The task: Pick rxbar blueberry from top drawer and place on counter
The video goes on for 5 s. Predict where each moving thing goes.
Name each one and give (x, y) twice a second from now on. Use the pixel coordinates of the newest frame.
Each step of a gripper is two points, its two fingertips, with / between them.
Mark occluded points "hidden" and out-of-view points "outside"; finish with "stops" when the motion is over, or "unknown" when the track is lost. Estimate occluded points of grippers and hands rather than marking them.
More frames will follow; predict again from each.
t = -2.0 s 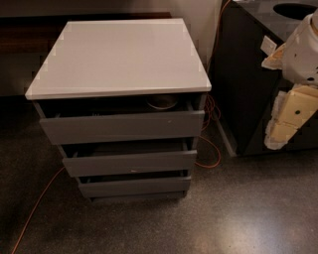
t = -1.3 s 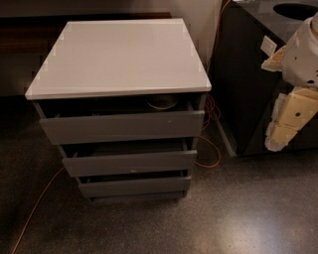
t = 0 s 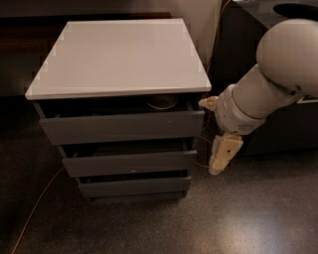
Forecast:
robot gripper: (214, 172)/(200, 103) (195, 169)/(185, 105) (182, 166)/(174, 106) (172, 163)/(165, 106) (163, 160)/(157, 106) (154, 156)/(149, 105) (148, 152)/(143, 105) (142, 147)/(138, 107) (137, 137)/(136, 112) (137, 135)/(136, 117) (137, 134)/(136, 118)

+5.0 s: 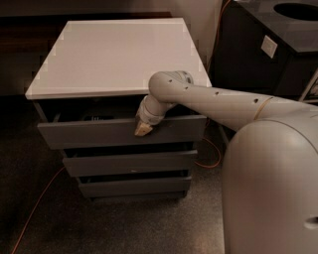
dark blue rxbar: (99, 122) (98, 127) (98, 128) (97, 132) (95, 137) (94, 142) (93, 147) (92, 151) (91, 154) stops
grey drawer: (122, 122) (122, 125) (122, 126) (122, 129) (122, 132) (122, 135) (121, 138) (121, 141) (121, 144) stops
white paper bowl: hidden hidden hidden hidden (164, 116) (165, 120) (165, 124) (166, 127) (166, 130) stops
brown chip bag: (109, 86) (108, 90) (108, 91) (107, 94) (106, 98) (105, 102) (104, 106) (103, 108) (103, 111) stops
robot gripper: (137, 134)/(136, 118) (137, 140)/(137, 123) (138, 142)/(138, 125) (138, 145)/(138, 129) (137, 150)/(137, 135) (137, 155)/(136, 141) (136, 157)/(136, 146) (135, 163)/(135, 151) (132, 172)/(134, 152) (129, 176)/(131, 144) (127, 166)/(127, 124)

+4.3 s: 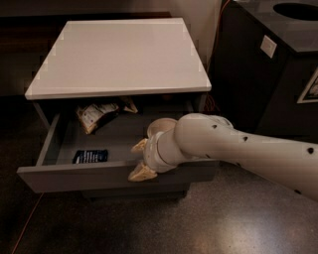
robot gripper: (130, 179)/(132, 150) (127, 169)/(128, 131) (125, 159)/(124, 111) (120, 153)/(119, 99) (106, 154)/(111, 104) (104, 156)/(109, 107) (99, 159)/(106, 110) (94, 163)/(101, 115) (93, 166)/(100, 118) (92, 168)/(98, 120) (92, 168)/(98, 120)

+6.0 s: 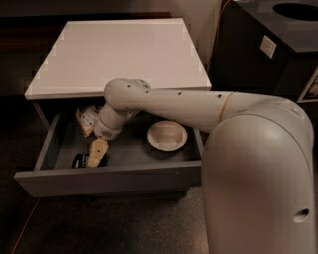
robot gripper: (91, 167)/(97, 120) (91, 167)/(97, 120) (91, 160)/(98, 115) (91, 149)/(97, 110) (89, 137)/(92, 124) (88, 157)/(93, 121) (86, 169)/(91, 125) (84, 172)/(89, 130) (84, 175)/(89, 135) (90, 172)/(92, 146) (92, 165)/(94, 152)

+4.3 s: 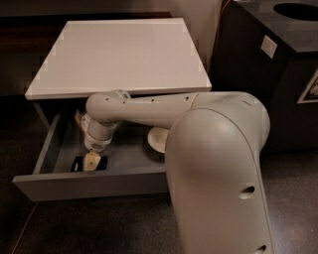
dark blue rxbar: (89, 164) (90, 162) (93, 157) (96, 150) (96, 144) (95, 135) (93, 122) (95, 104) (101, 88) (108, 76) (113, 74)
robot gripper: (89, 174)/(92, 144) (92, 167)/(93, 150) (95, 158)/(96, 147) (98, 148)/(98, 140) (98, 140)/(99, 134) (97, 131)/(98, 125) (95, 118)/(95, 112) (96, 100)/(97, 94) (104, 84)/(104, 78) (109, 73)/(110, 64) (110, 73)/(115, 57)

